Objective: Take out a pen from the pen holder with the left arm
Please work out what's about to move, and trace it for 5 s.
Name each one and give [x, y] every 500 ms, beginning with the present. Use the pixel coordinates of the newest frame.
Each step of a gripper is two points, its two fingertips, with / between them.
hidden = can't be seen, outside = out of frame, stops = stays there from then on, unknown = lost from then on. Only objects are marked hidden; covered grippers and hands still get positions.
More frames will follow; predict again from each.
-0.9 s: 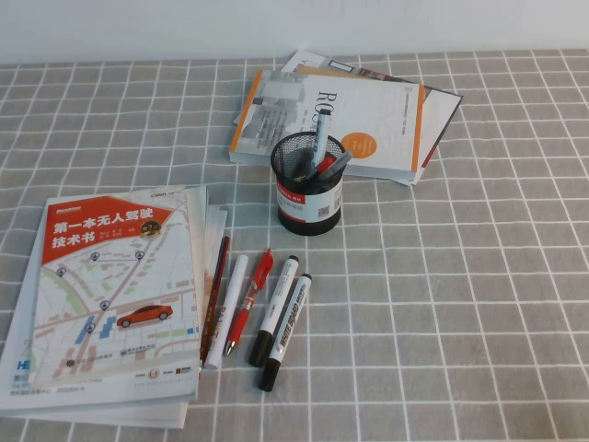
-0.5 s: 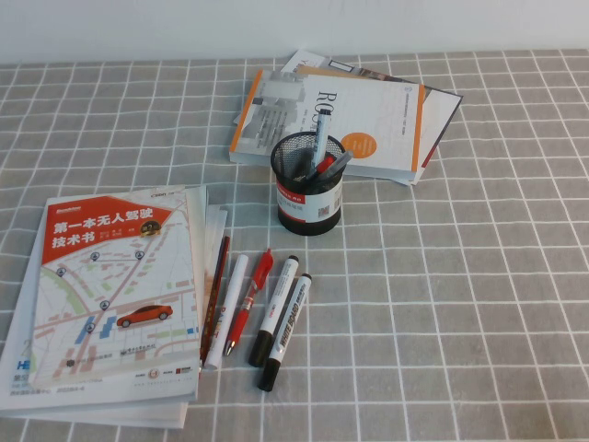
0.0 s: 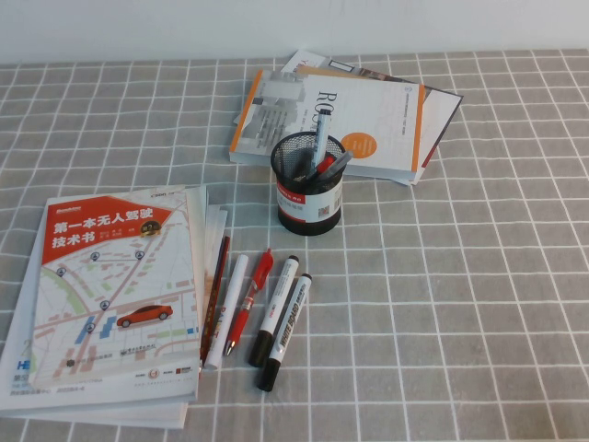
red-capped black marker: [312, 186] [312, 186] [312, 186] [312, 186] [312, 186] [312, 186] [312, 186] [313, 185] [312, 181] [262, 199] [199, 224]
black robot gripper: outside outside outside [126, 155]/[124, 139] [244, 171]/[238, 145] [319, 187]/[300, 149] [345, 180]/[320, 146] [341, 173]/[325, 151] [336, 163]/[325, 148] [287, 171]/[276, 160] [227, 185]/[215, 176]

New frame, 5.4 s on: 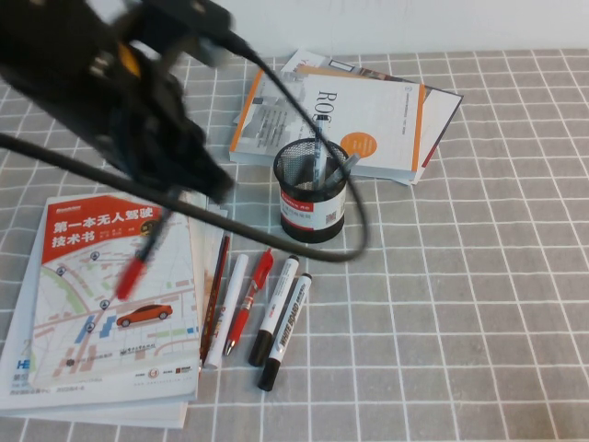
red-capped black marker: [149, 243] [208, 280] [267, 316] [301, 334] [299, 327] stops
white marker with black cap: [285, 332] [284, 332] [283, 332] [281, 331] [276, 329] stops
black robot gripper: [179, 196]/[166, 189] [237, 235]/[223, 229] [294, 274]/[280, 269] [326, 293]/[311, 288] [319, 278]/[299, 273] [300, 251]/[281, 244] [263, 215]/[262, 202] [212, 252]/[210, 239] [158, 307]/[151, 296] [115, 351]/[103, 342] outside

